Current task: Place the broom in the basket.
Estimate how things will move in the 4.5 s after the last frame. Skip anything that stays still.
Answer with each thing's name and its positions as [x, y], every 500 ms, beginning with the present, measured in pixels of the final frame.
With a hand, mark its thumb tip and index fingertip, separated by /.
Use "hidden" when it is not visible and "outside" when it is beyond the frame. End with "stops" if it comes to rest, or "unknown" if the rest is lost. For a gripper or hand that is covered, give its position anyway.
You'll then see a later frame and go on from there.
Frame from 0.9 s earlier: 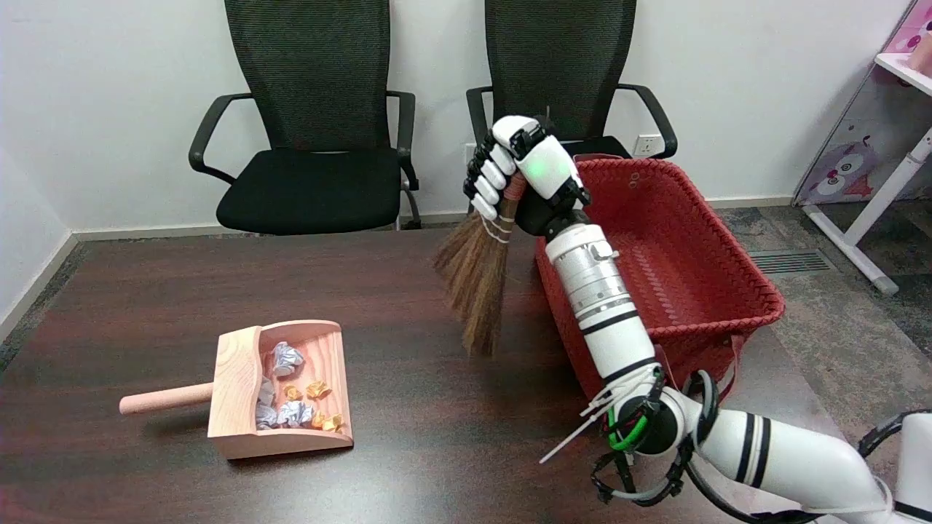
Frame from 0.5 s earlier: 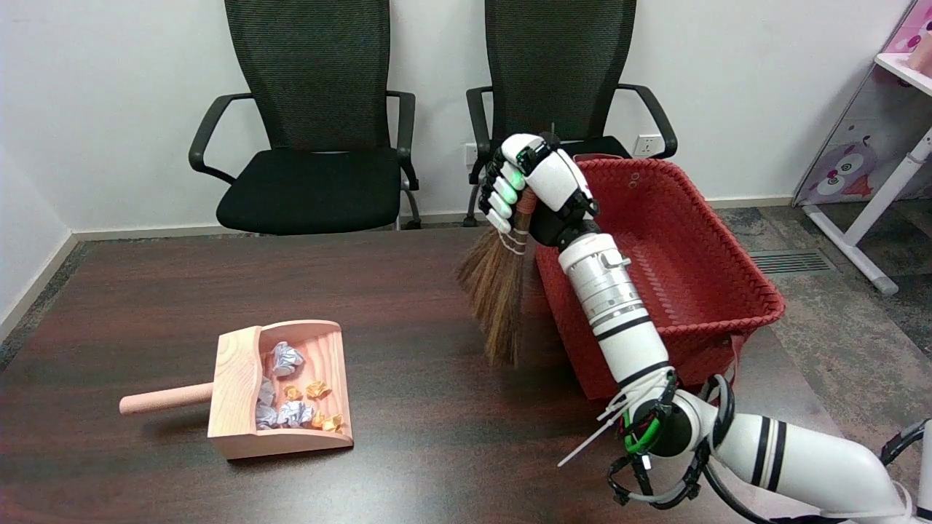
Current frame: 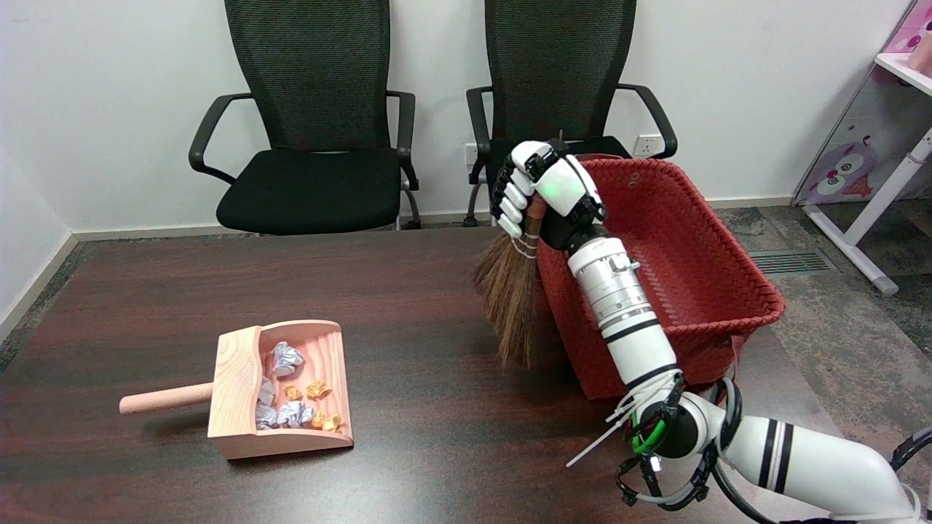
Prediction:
straw hand broom: [514, 278] [560, 224] [606, 171] [647, 138] [647, 210] [620, 258] [602, 263] [588, 262] stops
white robot hand: [510, 166]/[530, 192] outside outside [652, 0]/[679, 19] [628, 96]/[642, 124] [582, 163]/[596, 191] [553, 191]/[566, 206] [527, 213]/[542, 198] [535, 174]/[533, 145] [548, 134]/[550, 89]

